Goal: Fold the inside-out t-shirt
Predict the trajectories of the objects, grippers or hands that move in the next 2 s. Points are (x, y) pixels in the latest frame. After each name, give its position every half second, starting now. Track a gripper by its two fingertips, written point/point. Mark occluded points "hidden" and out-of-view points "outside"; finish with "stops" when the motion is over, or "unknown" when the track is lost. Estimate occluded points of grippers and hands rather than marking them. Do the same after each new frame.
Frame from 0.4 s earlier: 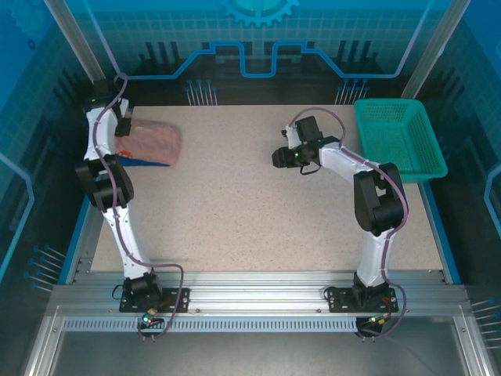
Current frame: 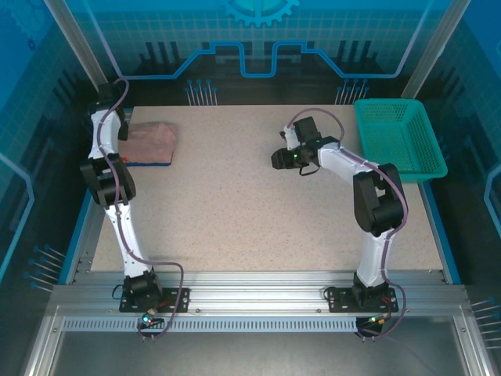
robot's left gripper: (99, 134)/(117, 137) (106, 128)/(135, 120) (147, 182)/(172, 173) (153, 168)/(178, 162) (161, 180)/(186, 177)
robot's right gripper: (274, 163)/(284, 162) (296, 159)/(319, 153) (330, 175)/(358, 172) (328, 176)/(355, 174) (325, 173)/(351, 170)

